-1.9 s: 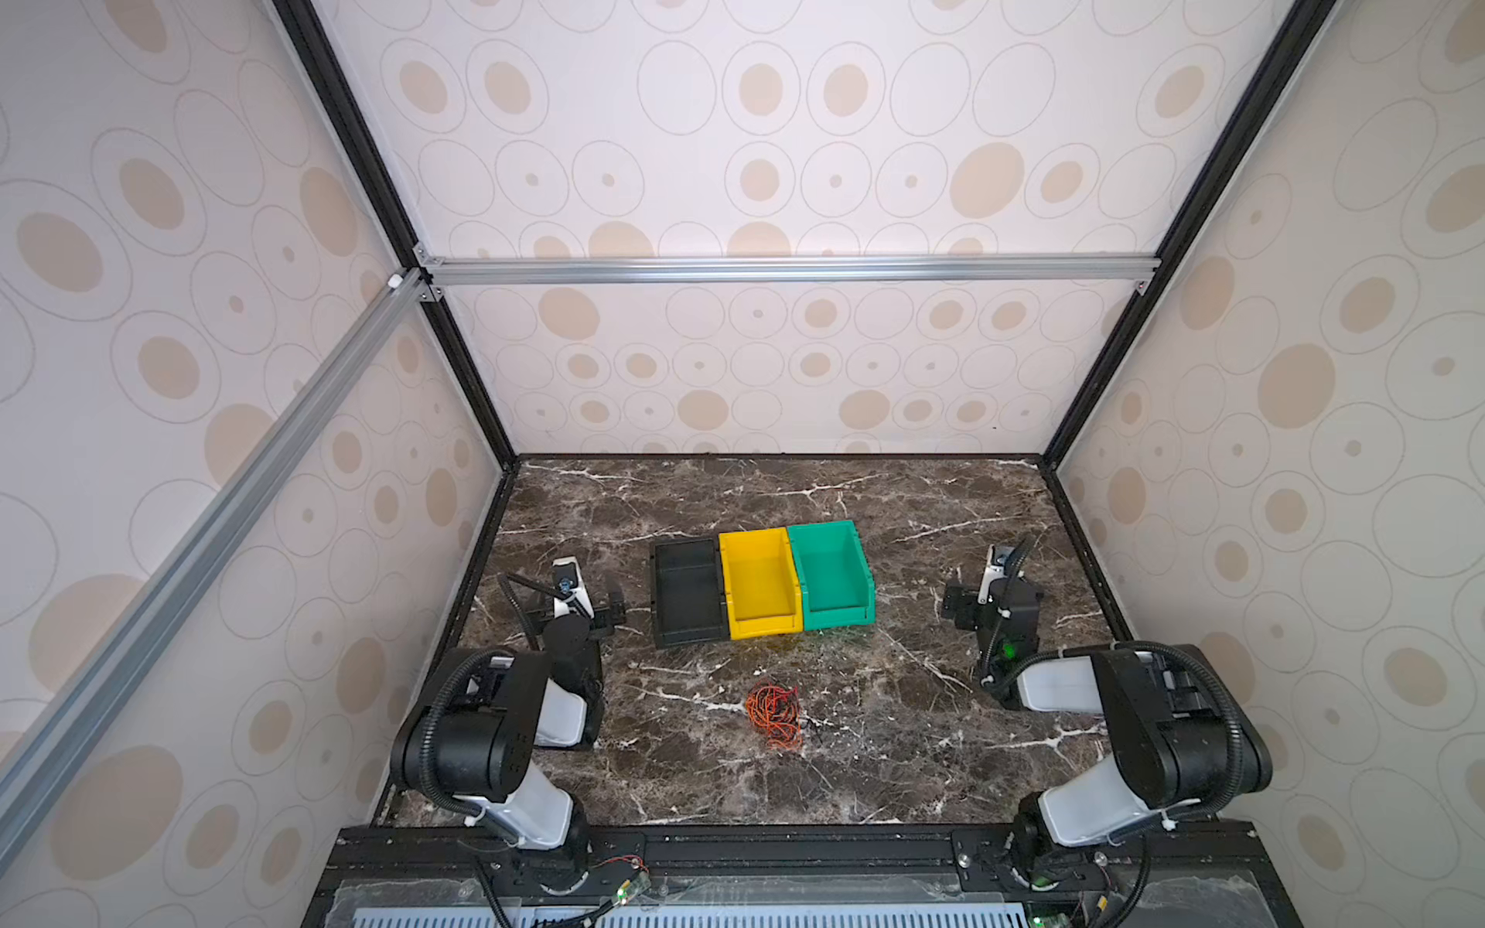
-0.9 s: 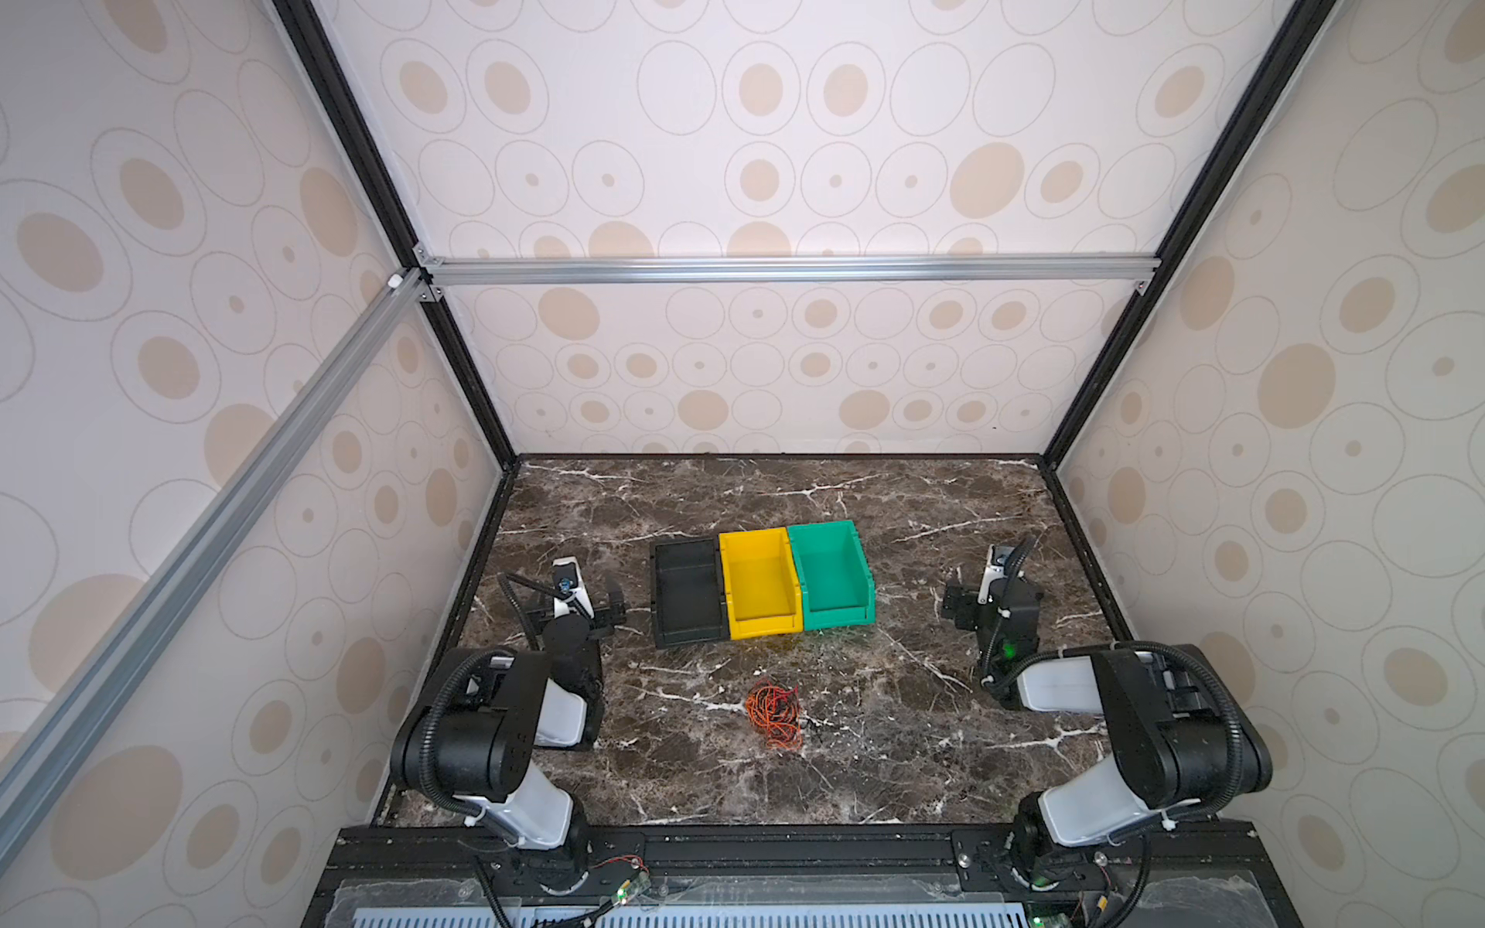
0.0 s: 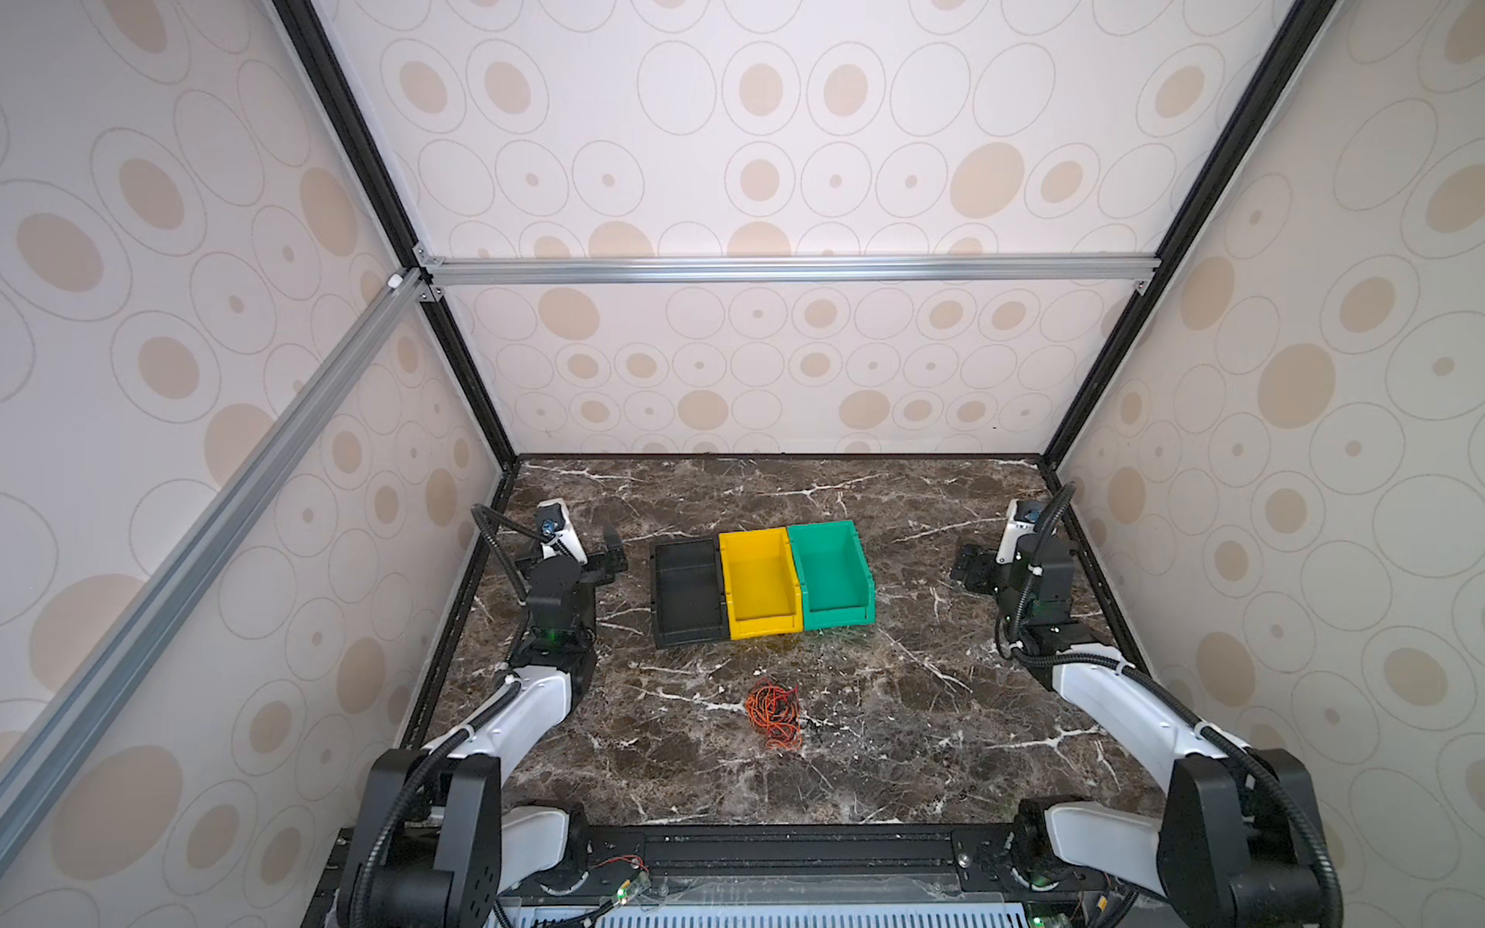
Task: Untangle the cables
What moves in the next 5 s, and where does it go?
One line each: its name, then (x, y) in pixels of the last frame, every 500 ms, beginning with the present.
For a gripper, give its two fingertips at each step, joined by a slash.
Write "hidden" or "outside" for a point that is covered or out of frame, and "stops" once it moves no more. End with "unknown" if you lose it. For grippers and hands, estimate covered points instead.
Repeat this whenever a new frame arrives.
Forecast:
red cable: (773, 712) (773, 712) (777, 715) (782, 712) (787, 688) (787, 666) (784, 653) stops
orange cable: (773, 717) (773, 717) (780, 722) (782, 722) (785, 697) (787, 672) (784, 657) stops
black cable: (777, 712) (777, 712) (782, 715) (784, 712) (789, 690) (790, 668) (786, 655) stops
robot's left gripper: (546, 531)/(609, 520) (647, 578)/(703, 579) (732, 679)/(779, 693) (768, 699)/(791, 708) (782, 679)/(786, 680) (781, 647)/(785, 647) (775, 628)/(778, 627) stops
robot's right gripper: (959, 539)/(1015, 549) (885, 597)/(924, 606) (856, 624)/(892, 629) (848, 636)/(883, 639) (843, 647)/(873, 650) (824, 664)/(848, 668) (812, 667)/(834, 670) (810, 655)/(828, 664) (814, 654)/(828, 663) (797, 658)/(808, 667) (788, 648)/(795, 655)

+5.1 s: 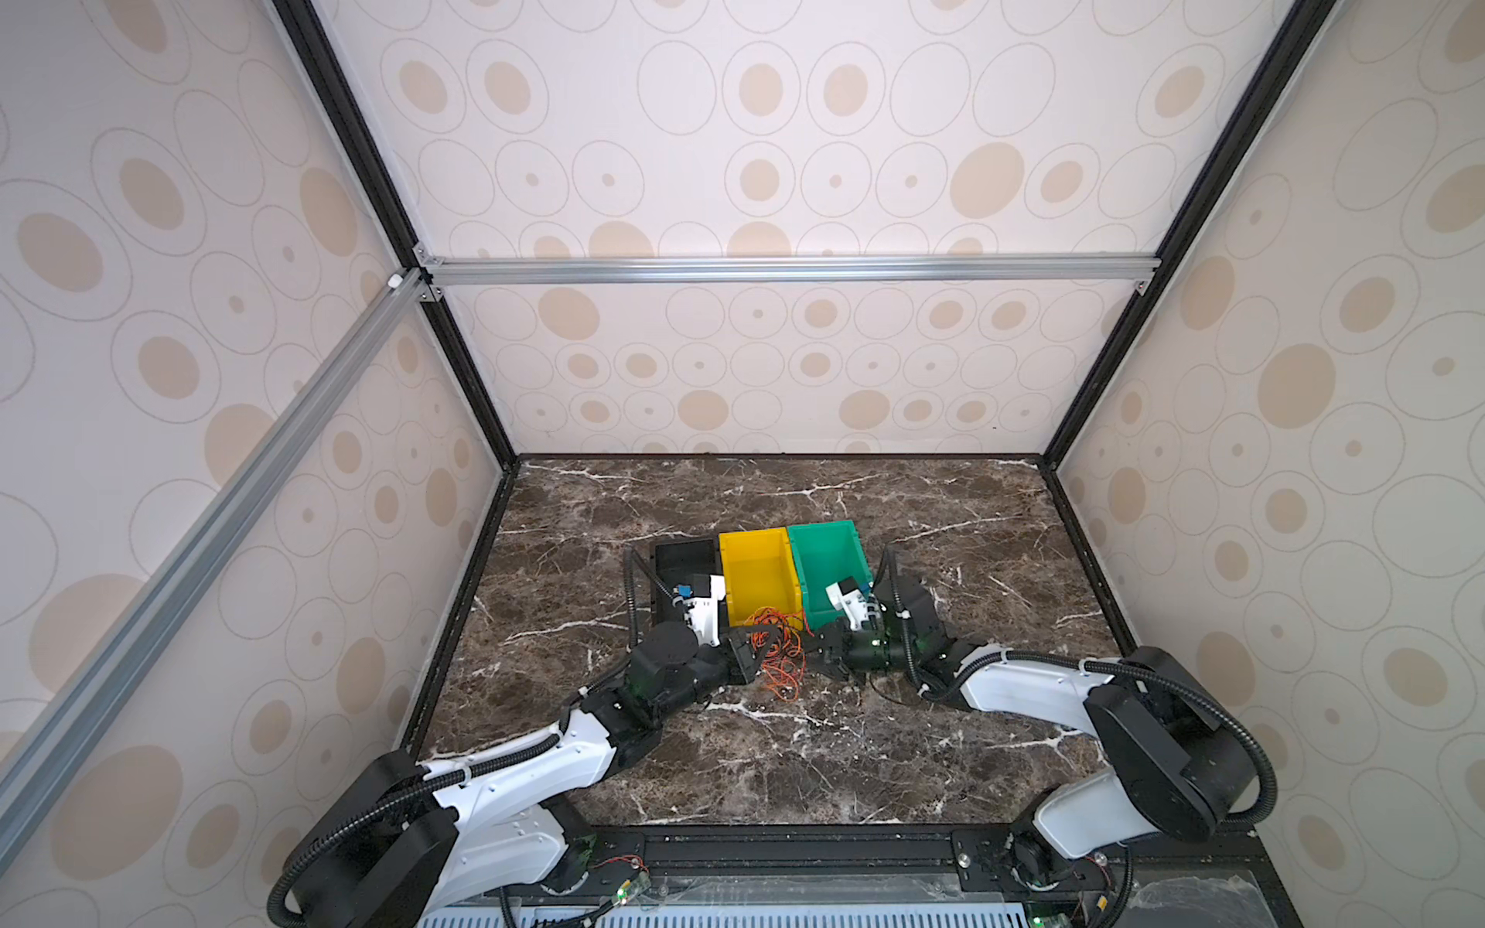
red cable: (777, 650) (770, 658) (755, 673) (746, 690) (751, 696) (756, 698) (756, 698) (756, 698) (756, 696) (765, 689) (819, 677)
orange cable: (777, 654) (770, 663) (755, 678) (743, 697) (747, 703) (749, 705) (749, 705) (749, 705) (749, 705) (757, 696) (805, 684)
black cable: (782, 652) (774, 660) (757, 673) (748, 688) (751, 693) (756, 694) (756, 694) (756, 694) (756, 694) (767, 687) (817, 675)
robot's left gripper: (772, 629)/(775, 628) (761, 636)/(764, 635) (739, 664)/(745, 663) (702, 699)/(724, 693) (685, 696)/(727, 684) (692, 681)/(738, 676) (708, 681)/(736, 679) (715, 680)/(736, 678) (718, 682)/(734, 680) (711, 678)/(721, 676) (687, 675)/(691, 673)
robot's right gripper: (787, 653)/(792, 658) (832, 654)/(833, 654) (902, 649)/(904, 650) (957, 647)/(960, 648) (969, 642)/(972, 642) (927, 645)/(941, 648) (890, 644)/(916, 647) (815, 677)/(837, 682) (811, 686)/(814, 686) (857, 646)/(858, 646) (940, 628)/(942, 628)

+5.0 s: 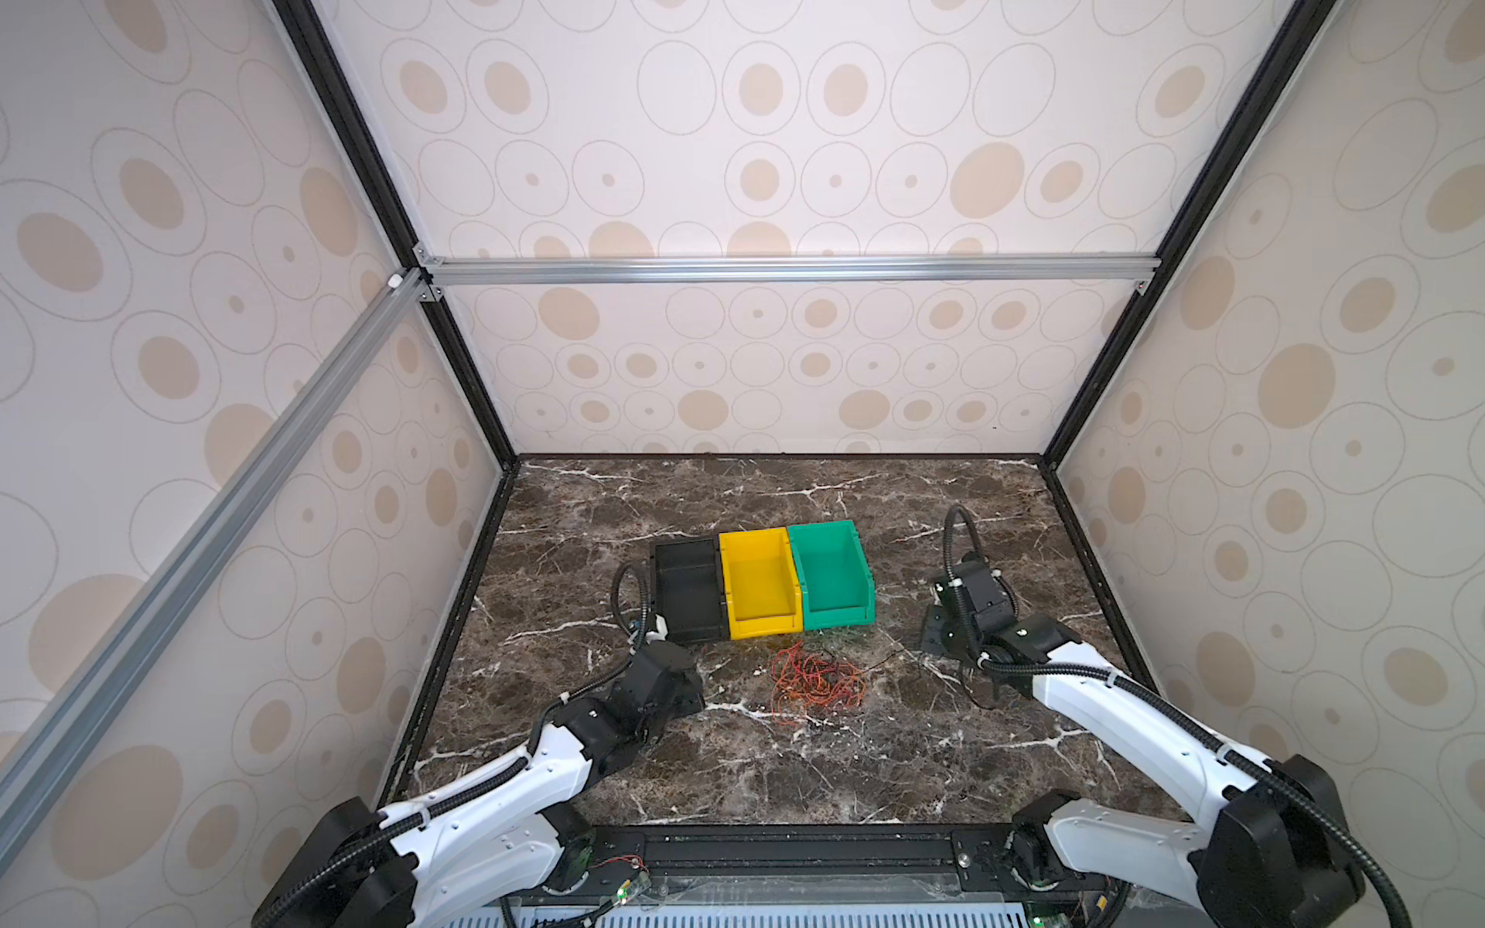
red cable: (819, 677) (838, 675) (840, 675) (840, 675) (829, 671) (860, 667) (877, 666) stops
orange cable: (805, 684) (821, 682) (824, 684) (824, 684) (802, 673) (729, 678) (691, 697) (687, 709) stops
black cable: (817, 675) (833, 673) (835, 673) (835, 673) (824, 669) (854, 665) (870, 664) stops
robot's left gripper: (687, 675)/(691, 673) (707, 673)/(735, 669) (776, 668)/(811, 675) (806, 677)/(819, 680) (778, 666)/(781, 666) (707, 674)/(709, 674) (673, 694)/(685, 690) (691, 668)/(728, 664) (727, 667)/(767, 669) (826, 654)/(861, 663) (837, 665)/(839, 666)
robot's right gripper: (940, 628)/(942, 628) (905, 635)/(907, 635) (879, 639)/(881, 639) (877, 635)/(879, 635) (924, 617)/(926, 617) (994, 618)/(997, 619) (971, 614)/(973, 615) (918, 617)/(920, 617) (901, 626)/(902, 627) (904, 623)/(906, 623) (914, 621)/(916, 621)

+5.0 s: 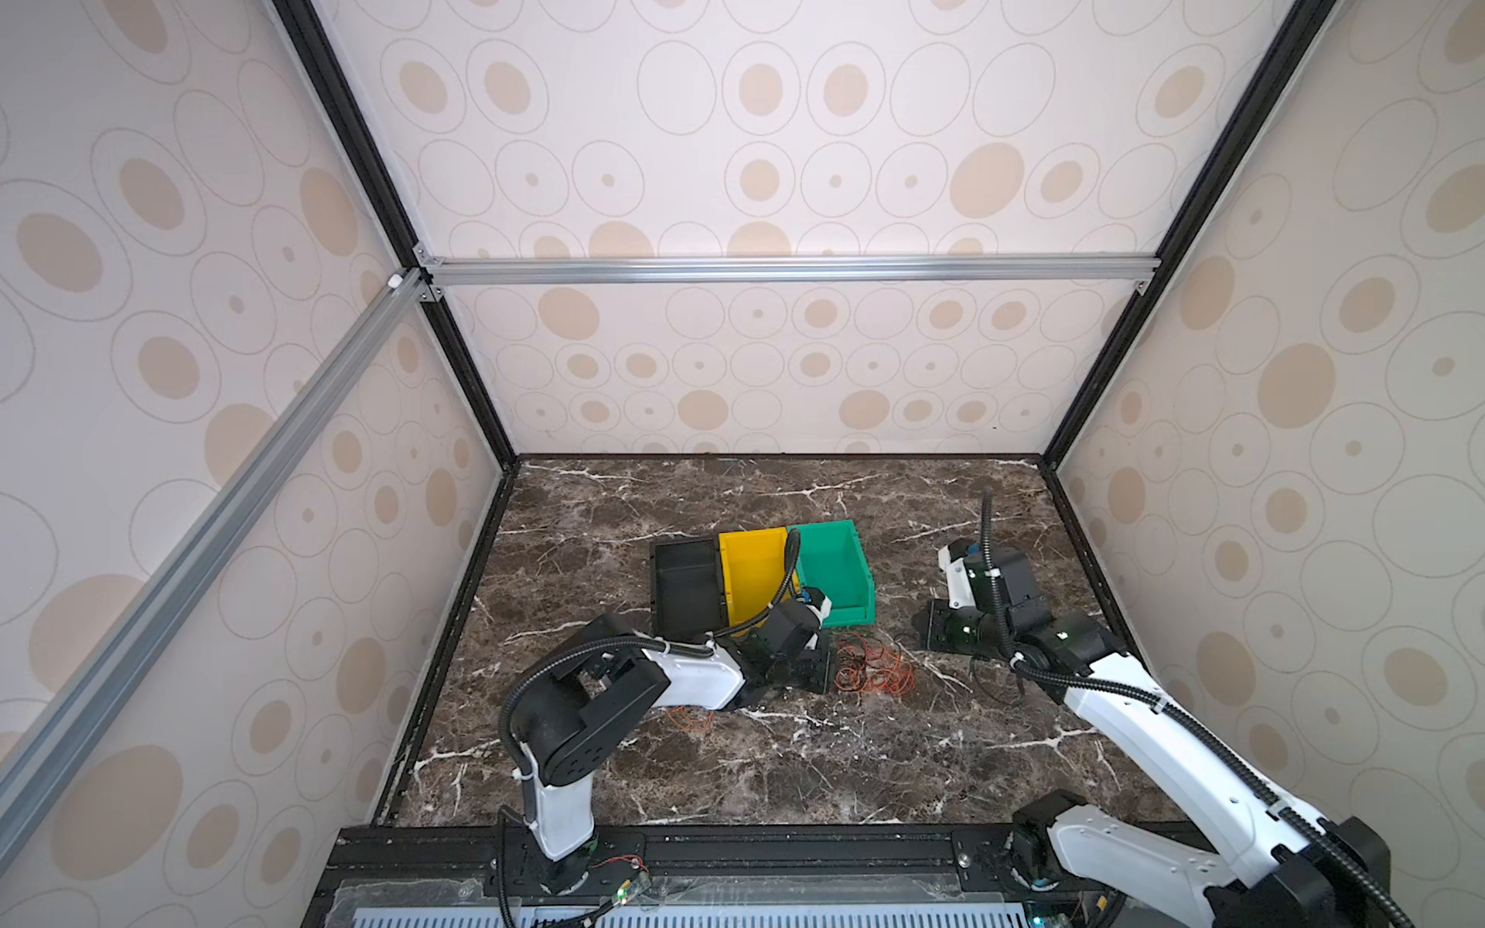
red cable: (872, 670) (833, 670) (766, 668) (758, 671) (767, 672) (775, 673) (779, 665) (782, 652) stops
black cable: (865, 668) (819, 670) (756, 670) (749, 673) (759, 673) (769, 673) (774, 665) (777, 652) stops
robot's left gripper: (837, 665)/(839, 666) (767, 672)/(770, 672) (714, 680)/(716, 680) (700, 682)/(712, 680) (728, 650)/(771, 651) (749, 673)/(780, 676) (771, 668)/(773, 668) (775, 647)/(778, 647) stops
robot's right gripper: (914, 621)/(916, 621) (974, 616)/(976, 616) (1039, 626)/(1041, 627) (1039, 625)/(1041, 626) (976, 643)/(995, 656) (907, 649)/(936, 662) (831, 661)/(861, 675) (812, 657)/(840, 675) (795, 669)/(820, 688) (822, 667)/(836, 669) (814, 682)/(829, 676)

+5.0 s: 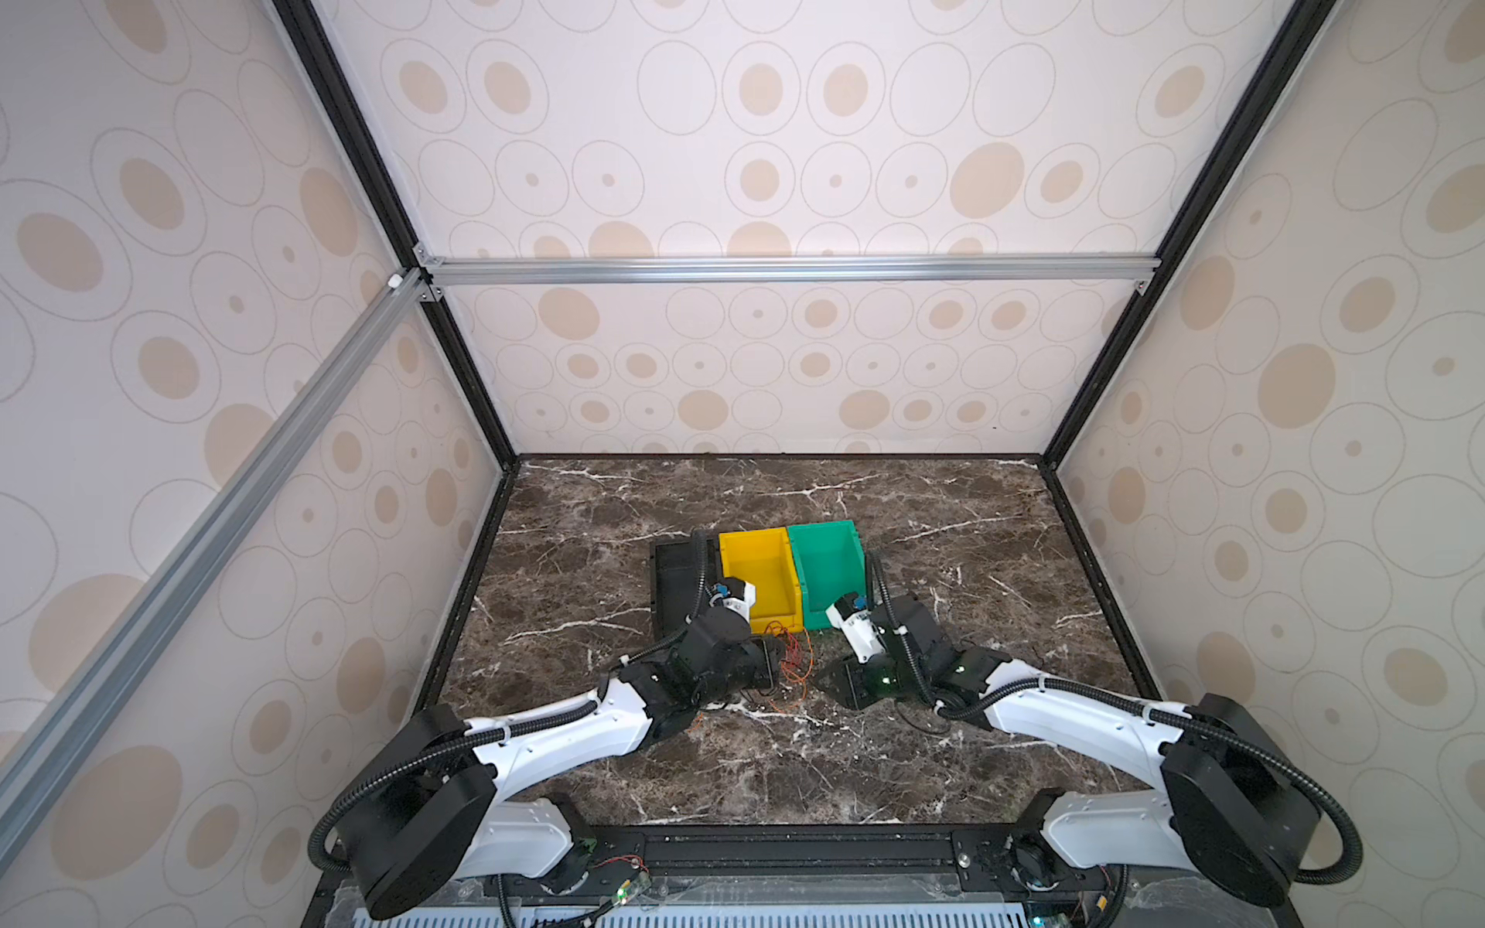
red cable: (789, 657) (791, 657) (794, 657) (828, 666) (835, 666) (826, 670) stops
black cable: (784, 650) (787, 650) (789, 652) (824, 661) (831, 661) (840, 658) (850, 655) (849, 654) stops
robot's left gripper: (780, 646)/(783, 646) (783, 645)/(785, 645) (781, 645)/(784, 645) (748, 666)/(760, 664) (762, 676)/(797, 674) (803, 670)/(805, 670) (745, 680)/(747, 680) (708, 692)/(724, 689) (768, 641)/(804, 652) (855, 644)/(882, 669) (874, 636)/(881, 642)
robot's right gripper: (814, 682)/(829, 676) (799, 690)/(813, 682) (829, 646)/(831, 646) (885, 633)/(887, 633) (876, 624)/(878, 624) (875, 621)/(877, 622) (986, 580)/(988, 581) (994, 581)/(996, 582) (935, 580)/(937, 580) (912, 579)/(913, 580) (911, 582)/(912, 583)

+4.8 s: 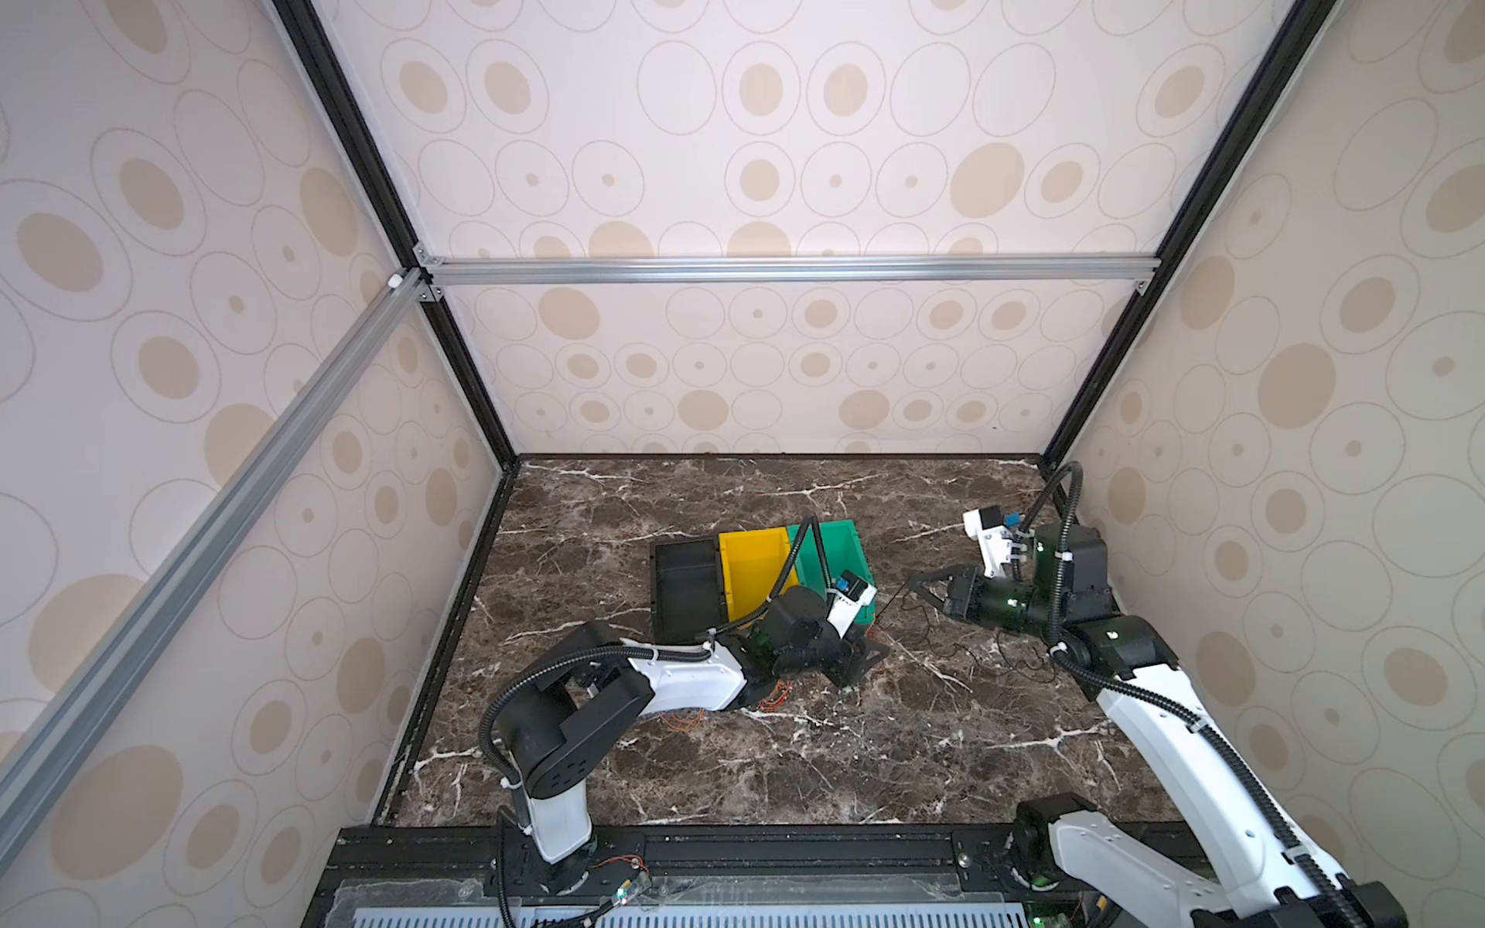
black cable: (849, 647) (856, 638) (863, 581) (871, 524) (873, 460) (839, 514) (829, 550) (828, 567) stops
robot's left gripper: (868, 634)/(889, 652) (836, 634)/(838, 635) (790, 654)/(808, 660) (775, 641)/(813, 655) (753, 635)/(794, 648) (744, 638)/(785, 650) (740, 643)/(781, 653) stops
robot's right gripper: (910, 581)/(911, 582) (951, 581)/(953, 582) (982, 574)/(984, 575) (942, 452)/(943, 452) (921, 358)/(922, 359) (878, 433)/(879, 434) (852, 504)/(853, 505) (835, 552)/(836, 553) (821, 554)/(842, 558) (866, 535)/(889, 543) (870, 562)/(883, 572)

